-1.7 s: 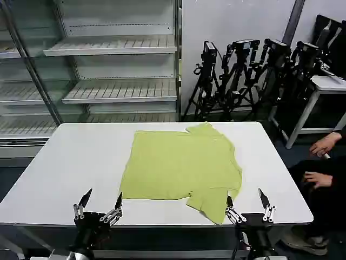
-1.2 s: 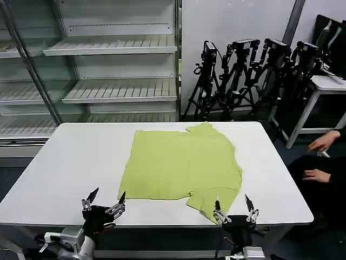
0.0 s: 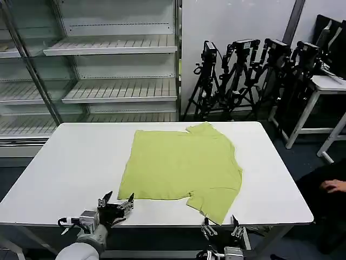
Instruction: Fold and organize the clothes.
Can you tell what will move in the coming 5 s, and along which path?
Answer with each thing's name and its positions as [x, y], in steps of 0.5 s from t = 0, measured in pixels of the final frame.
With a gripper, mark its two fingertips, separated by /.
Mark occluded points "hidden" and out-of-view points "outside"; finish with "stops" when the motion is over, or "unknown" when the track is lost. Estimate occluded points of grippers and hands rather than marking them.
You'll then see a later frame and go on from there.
robot's left gripper: [122, 191]/[124, 191] [126, 194]/[127, 194] [127, 194]/[128, 194] [123, 191]/[124, 191] [120, 188]/[121, 188] [124, 181]/[124, 181] [124, 173]/[124, 173] [126, 170]/[126, 170] [117, 171]/[135, 170] [116, 177]/[134, 177] [117, 182]/[135, 181]
robot's right gripper: [210, 213]/[225, 213] [215, 216]/[215, 216] [214, 213]/[214, 213] [226, 202]/[226, 202] [238, 188]/[238, 188] [238, 172]/[238, 172] [233, 160]/[233, 160] [225, 155]/[225, 155] [213, 163]/[231, 160] [227, 169]/[246, 166] [230, 178]/[249, 176]

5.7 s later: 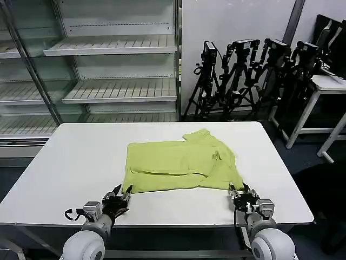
lime green T-shirt: [182, 164] [182, 167] [182, 169] [179, 179] [178, 184] stops
robot's left gripper: [126, 186]/[126, 186] [128, 188]/[129, 188] [125, 191]/[126, 191] [117, 200]/[117, 200] [101, 204]/[122, 205] [95, 191]/[117, 191] [107, 170]/[127, 171] [121, 158]/[139, 159] [119, 151]/[137, 152] [118, 154]/[134, 154] [128, 157]/[129, 157]
robot's right gripper: [236, 182]/[236, 182] [237, 182]/[237, 182] [240, 186]/[240, 186] [240, 200]/[240, 200] [229, 207]/[251, 204] [231, 191]/[253, 187] [214, 163]/[233, 160] [203, 144]/[220, 142] [201, 138]/[217, 138] [200, 139]/[216, 140] [207, 143]/[207, 143]

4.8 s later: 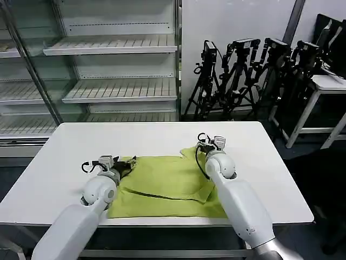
lime green T-shirt: [178, 185] [178, 185] [178, 184] [178, 183] [178, 183] [178, 187] [178, 193] stops
robot's left gripper: [127, 156]/[128, 156] [129, 159]/[130, 159] [132, 158]/[132, 158] [127, 154]/[128, 154] [123, 151]/[124, 151] [124, 159]/[125, 159] [126, 173]/[127, 173] [114, 173]/[133, 176] [113, 178]/[132, 179] [120, 186]/[123, 185] [120, 189]/[121, 189]
robot's right gripper: [207, 142]/[207, 142] [206, 144]/[206, 144] [205, 140]/[205, 140] [210, 133]/[210, 133] [214, 135]/[214, 135] [222, 147]/[222, 147] [228, 169]/[228, 169] [219, 180]/[238, 180] [228, 181]/[249, 181] [232, 184]/[254, 184] [238, 184]/[261, 185]

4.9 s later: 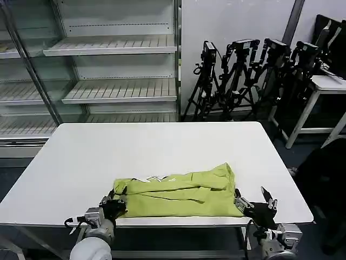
lime green T-shirt: [177, 194] [175, 195] [143, 193] [133, 191] [148, 190] [157, 191] [157, 192] [157, 192] [157, 192] [158, 192] [160, 193]
robot's left gripper: [120, 188]/[121, 188] [117, 187]/[117, 187] [87, 178]/[87, 178] [78, 161]/[78, 161] [118, 158]/[119, 157] [154, 165]/[155, 165] [163, 171]/[176, 165] [147, 171]/[160, 164] [110, 178]/[126, 173] [119, 183]/[135, 179] [128, 187]/[141, 180]
robot's right gripper: [237, 184]/[259, 185] [241, 182]/[265, 184] [244, 179]/[268, 181] [246, 181]/[270, 182] [250, 185]/[274, 186] [252, 186]/[275, 188] [252, 187]/[276, 189] [249, 183]/[273, 184] [246, 179]/[270, 180] [250, 180]/[274, 181] [255, 180]/[280, 182]

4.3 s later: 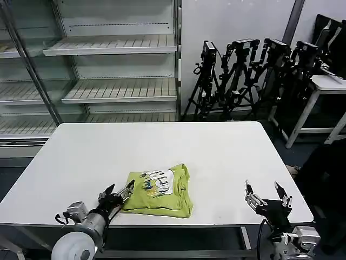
lime green T-shirt: [157, 192] [159, 193] [161, 193] [165, 193] [155, 193] [136, 190] [117, 184] [108, 178] [137, 172] [158, 170] [161, 173]
robot's left gripper: [114, 181]/[130, 178] [122, 185]/[137, 179] [139, 185]/[140, 184] [144, 187]/[145, 187] [141, 186]/[141, 185] [83, 168]/[83, 168] [57, 153]/[58, 153] [136, 180]/[137, 181] [169, 165]/[172, 166] [175, 154]/[193, 158] [135, 155]/[154, 156]
robot's right gripper: [248, 179]/[272, 180] [253, 180]/[278, 182] [257, 181]/[282, 183] [259, 182]/[286, 185] [260, 182]/[287, 185] [255, 179]/[281, 181] [253, 176]/[278, 179] [260, 179]/[286, 181] [262, 182]/[289, 186] [262, 183]/[289, 185] [255, 179]/[283, 179]

